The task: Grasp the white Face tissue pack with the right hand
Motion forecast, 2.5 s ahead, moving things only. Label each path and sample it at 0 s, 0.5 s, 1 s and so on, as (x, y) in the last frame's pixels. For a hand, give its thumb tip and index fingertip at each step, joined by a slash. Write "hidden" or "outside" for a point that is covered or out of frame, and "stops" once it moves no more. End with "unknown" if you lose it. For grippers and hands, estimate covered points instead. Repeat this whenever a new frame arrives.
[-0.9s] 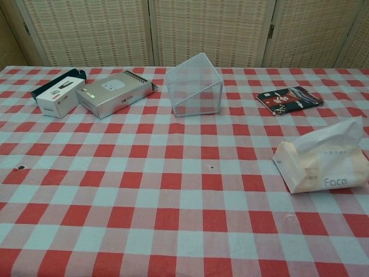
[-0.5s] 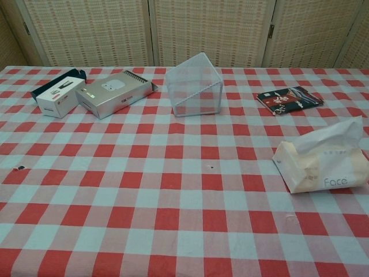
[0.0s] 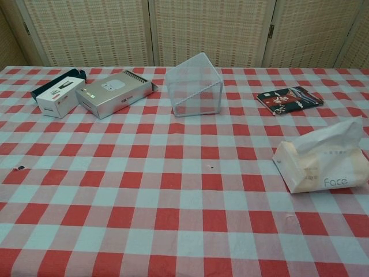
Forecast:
Face tissue pack: (323, 164) (323, 164) (323, 164) (322, 164) (303, 139) (291, 134)
white tissue sheet: (331, 138) (331, 138) (330, 141) (328, 134) (326, 93) (345, 49)
black robot hand: outside (352, 155)/(332, 116) (330, 149)/(324, 132) (333, 129)/(331, 117) (335, 70)/(335, 56) outside

